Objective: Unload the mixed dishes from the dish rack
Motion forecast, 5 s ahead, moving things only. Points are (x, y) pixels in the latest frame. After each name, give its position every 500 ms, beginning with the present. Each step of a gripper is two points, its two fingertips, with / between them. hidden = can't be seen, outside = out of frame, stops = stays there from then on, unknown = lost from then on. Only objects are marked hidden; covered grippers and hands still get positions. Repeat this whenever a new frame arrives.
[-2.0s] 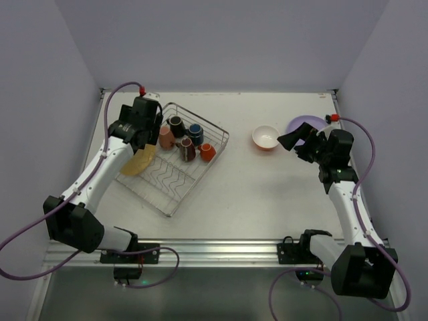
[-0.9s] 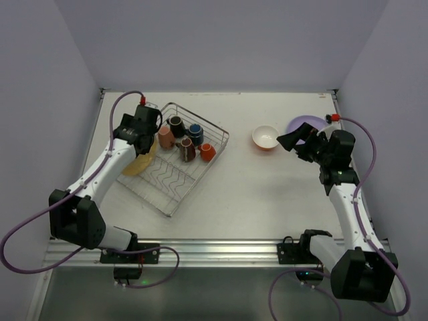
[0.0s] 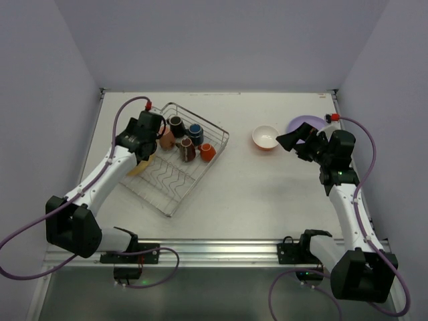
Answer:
yellow plate: (137, 154) (136, 154) hidden hidden hidden hidden hidden hidden (185, 139) (208, 161) (219, 169)
robot's left gripper: (124, 142)/(135, 146) (127, 142)/(138, 146) (134, 145)/(147, 151) (134, 146)/(145, 151) (133, 146)/(139, 149) (131, 144)/(134, 146) (130, 137)/(133, 139) (132, 130)/(136, 131) (158, 137)/(161, 138) (193, 169)/(195, 169) (199, 170)/(201, 170)
robot's right gripper: (278, 138)/(293, 145) (278, 138)/(293, 145) (277, 138)/(292, 145) (277, 138)/(291, 145) (276, 138)/(290, 145) (275, 138)/(289, 144) (275, 138)/(289, 145) (275, 139)/(289, 145) (270, 141)/(282, 145) (249, 166)/(259, 160) (245, 172)/(255, 169)

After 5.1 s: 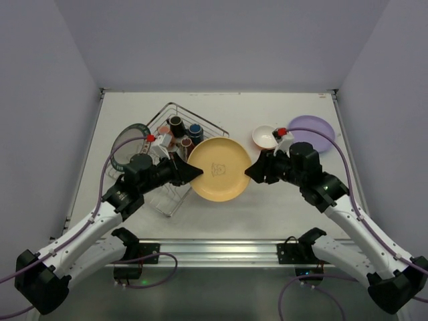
yellow plate: (219, 169) (245, 155) (271, 140) (298, 125) (316, 126) (317, 129) (315, 130) (313, 132) (310, 135) stops
robot's left gripper: (200, 171)/(202, 171) (200, 172)/(202, 172) (191, 158)/(207, 163) (143, 151)/(167, 156) (137, 165)/(162, 168) (140, 166)/(164, 170) (140, 166)/(164, 169) (139, 166)/(164, 169) (133, 164)/(158, 165) (116, 160)/(143, 154) (96, 134)/(126, 128)
robot's right gripper: (246, 171)/(255, 169) (245, 166)/(247, 166) (253, 158)/(253, 158) (309, 145)/(309, 145) (331, 142)/(331, 142) (328, 146)/(328, 147) (325, 146)/(325, 147) (322, 140)/(326, 149) (316, 134)/(327, 152) (316, 136)/(331, 154) (302, 126)/(317, 140)

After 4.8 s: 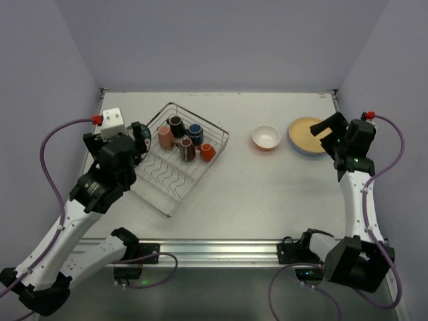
white plate with green lettered rim: (131, 147) (131, 147) (131, 147) (130, 147) (129, 145) hidden (155, 120) (193, 149) (212, 160) (219, 156) (250, 141)
robot's left gripper: (102, 141)/(132, 134) (102, 131)/(130, 134) (115, 139)/(135, 144) (116, 138)/(122, 140) (117, 137)/(118, 137) (114, 126)/(114, 126) (123, 120)/(124, 120) (176, 152)/(176, 152) (189, 163)/(189, 163) (192, 164)/(192, 164) (168, 145)/(184, 143)
robot's right gripper: (312, 127)/(327, 145) (291, 129)/(304, 140) (291, 129)/(305, 137) (291, 130)/(304, 138) (291, 129)/(304, 138) (291, 129)/(304, 137) (288, 130)/(301, 137) (246, 145)/(258, 144) (238, 156)/(245, 155) (236, 157)/(238, 156) (269, 146)/(270, 146)

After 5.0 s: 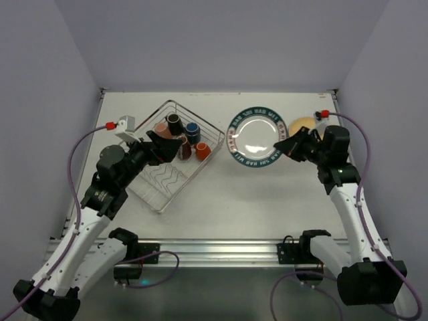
white plate with green lettered rim: (257, 137) (313, 131) (320, 135) (315, 133) stops
robot's left gripper: (163, 143)/(180, 140) (137, 160)/(160, 160) (139, 162)/(162, 164) (140, 162)/(163, 164) (139, 162)/(163, 164) (139, 162)/(163, 164) (139, 162)/(163, 165) (139, 162)/(163, 165) (139, 162)/(163, 165) (138, 162)/(162, 164) (130, 154)/(154, 153)
robot's right gripper: (276, 145)/(276, 145) (325, 143)/(325, 144) (326, 149)/(326, 149) (323, 149)/(323, 150) (320, 145)/(320, 146) (320, 143)/(321, 149) (319, 137)/(323, 151) (319, 135)/(327, 150) (318, 134)/(328, 150) (320, 134)/(333, 152) (302, 122)/(319, 138)

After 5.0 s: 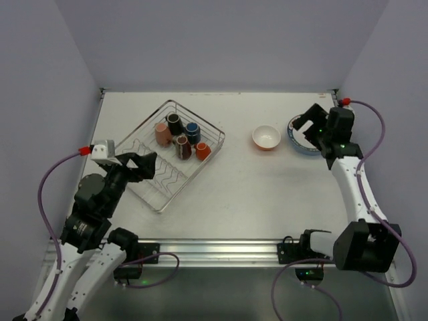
brown mug: (183, 148) (183, 148) (183, 148) (183, 148) (183, 148) (183, 147) (183, 142) (185, 138) (201, 144) (212, 157) (217, 160)
robot's left gripper: (131, 153)/(155, 152) (159, 135)/(183, 137) (167, 144)/(189, 145) (168, 142)/(189, 143) (173, 144)/(189, 145) (175, 146)/(189, 147) (175, 145)/(189, 146) (177, 136)/(192, 137) (194, 145)/(203, 145) (209, 160)/(210, 156) (215, 164)/(215, 159)
robot's right gripper: (295, 123)/(312, 137) (274, 129)/(295, 135) (272, 132)/(293, 138) (269, 133)/(290, 138) (269, 133)/(289, 138) (268, 133)/(288, 138) (268, 134)/(288, 138) (262, 137)/(281, 139) (246, 158)/(251, 149) (230, 167)/(232, 157) (221, 169)/(221, 166)

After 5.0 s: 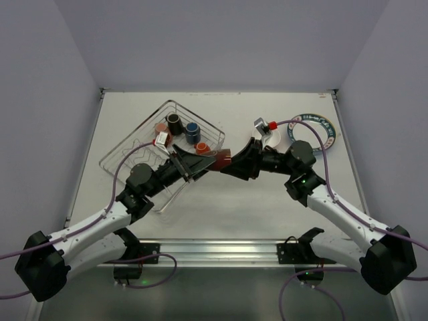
brown mug: (217, 160) (223, 159) (250, 158) (254, 161) (251, 166) (249, 169) stops
robot's left gripper: (214, 163)/(215, 158) (214, 161)/(216, 156) (183, 148)/(202, 145) (143, 152)/(170, 153) (143, 158)/(169, 161) (144, 154)/(170, 155) (151, 131)/(173, 122) (147, 130)/(167, 120) (150, 137)/(166, 127) (154, 135)/(166, 129) (155, 136)/(167, 129)
robot's right gripper: (221, 169)/(221, 165) (223, 166)/(224, 165) (247, 160)/(247, 160) (247, 166)/(248, 166) (241, 172)/(243, 170) (234, 166)/(254, 158) (259, 149)/(285, 147) stops

